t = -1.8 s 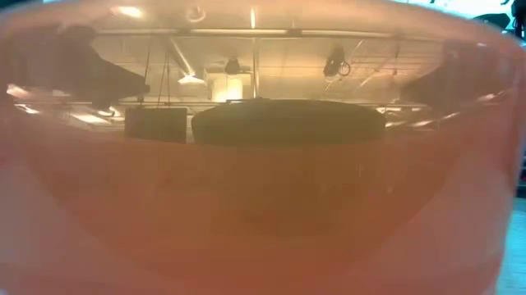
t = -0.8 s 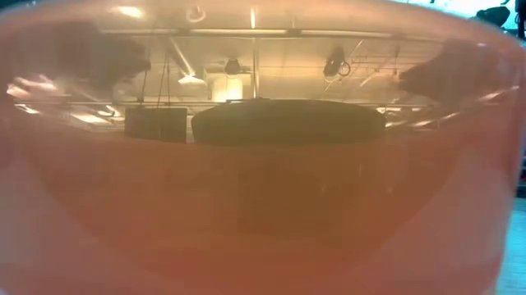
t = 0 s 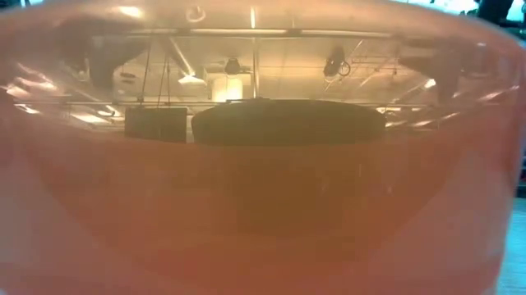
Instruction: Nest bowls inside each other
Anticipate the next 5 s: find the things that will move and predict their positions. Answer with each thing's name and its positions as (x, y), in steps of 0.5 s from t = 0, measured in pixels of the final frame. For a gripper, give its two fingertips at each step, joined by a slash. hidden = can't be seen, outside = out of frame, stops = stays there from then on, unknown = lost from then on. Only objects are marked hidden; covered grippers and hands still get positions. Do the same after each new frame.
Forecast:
robot's left gripper: (149, 43)/(144, 20) (169, 30)/(166, 8) (174, 60)/(180, 47) (175, 67)/(181, 54) stops
robot's right gripper: (401, 48)/(399, 63) (396, 90)/(399, 107) (403, 99)/(414, 106) (393, 112)/(403, 116) (415, 129)/(426, 129) (424, 145)/(425, 145) (424, 155)/(424, 155) (403, 181)/(403, 181) (355, 179)/(355, 179) (312, 149)/(312, 149) (246, 133)/(246, 133)

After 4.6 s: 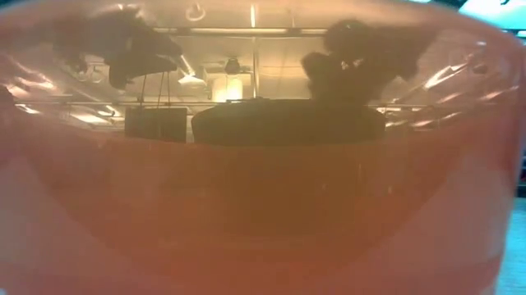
robot's left gripper: (177, 66)/(182, 52) (177, 68)/(182, 54) (177, 69)/(182, 55) (177, 69)/(182, 54) (177, 68)/(182, 54) (177, 69)/(182, 55) (176, 76)/(182, 64) (156, 99)/(168, 96) (145, 137)/(155, 141) (141, 147)/(148, 151) (137, 162)/(144, 166)
robot's right gripper: (297, 142)/(297, 142) (243, 124)/(243, 124) (309, 142)/(309, 142) (316, 171)/(316, 171) (287, 180)/(287, 180) (242, 176)/(242, 176) (237, 109)/(237, 109) (302, 39)/(302, 39) (331, 16)/(331, 16) (353, 7)/(353, 8) (353, 8)/(353, 9)

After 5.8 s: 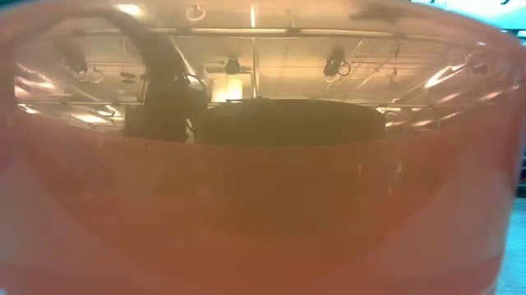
blue bowl: hidden hidden hidden hidden hidden hidden hidden hidden hidden (487, 163) (445, 133)
robot's left gripper: (136, 177)/(136, 177) (212, 104)/(212, 104) (258, 62)/(258, 62) (258, 135)/(258, 135) (248, 122)/(244, 119) (223, 40)/(217, 32) outside outside stops
robot's right gripper: (353, 9)/(354, 9) (354, 11)/(354, 12) (362, 1)/(363, 2) (367, 3)/(367, 4) (378, 12)/(378, 14) (462, 70)/(462, 72) outside outside outside outside (517, 162)/(516, 162)

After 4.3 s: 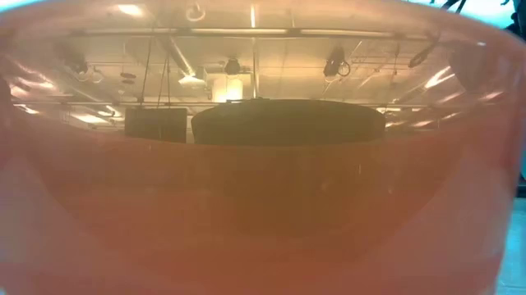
green bowl: (288, 164) (288, 164) (288, 164) (288, 164) (288, 164) (288, 164) (288, 164) (288, 164) (288, 164) (288, 164) (283, 141)
blue bowl: (489, 167) (485, 157) (386, 96) (309, 86) (270, 110) hidden hidden hidden hidden hidden hidden
robot's left gripper: outside outside outside outside outside outside (169, 28)/(165, 6) (206, 78)/(225, 53) (214, 131)/(237, 108) (204, 144)/(226, 127) (217, 146)/(219, 144)
robot's right gripper: outside outside (389, 90)/(389, 90) (279, 77)/(279, 77) (271, 94)/(271, 97) (285, 77)/(287, 84) outside outside stops

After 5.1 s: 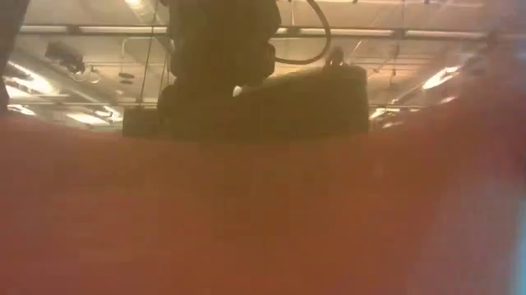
translucent orange bowl: (251, 149) (226, 147) stops
green bowl: (281, 133) (268, 82) (261, 116) (262, 127) (255, 145) stops
pink bowl: hidden hidden hidden hidden hidden hidden hidden hidden hidden (131, 90) (200, 93)
robot's left gripper: (220, 146)/(221, 145) (236, 87)/(236, 87) (236, 104)/(236, 104) (232, 117)/(232, 117) (236, 113)/(243, 111) (175, 74)/(176, 67) (2, 81)/outside outside outside (50, 125)/(50, 125) (233, 51)/(234, 51)

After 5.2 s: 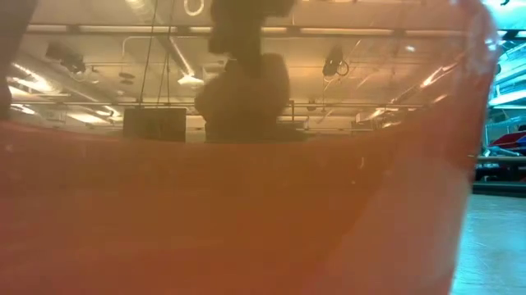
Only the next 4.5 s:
translucent orange bowl: (226, 147) (226, 147) (226, 147) (226, 147) (226, 147) (226, 147) (237, 97) (250, 78) (259, 102) hidden
pink bowl: (245, 94) (248, 118) (251, 132) (251, 132) (251, 132) (251, 132) (251, 132) (251, 134) stops
robot's left gripper: (257, 76)/(257, 76) (252, 103)/(253, 101) (228, 53)/(232, 36) (166, 28)/outside (189, 125)/(174, 71) (197, 170)/(190, 143) (208, 141)/(207, 140) (259, 73)/(259, 73) (256, 95)/(257, 95) (242, 99)/(244, 99)

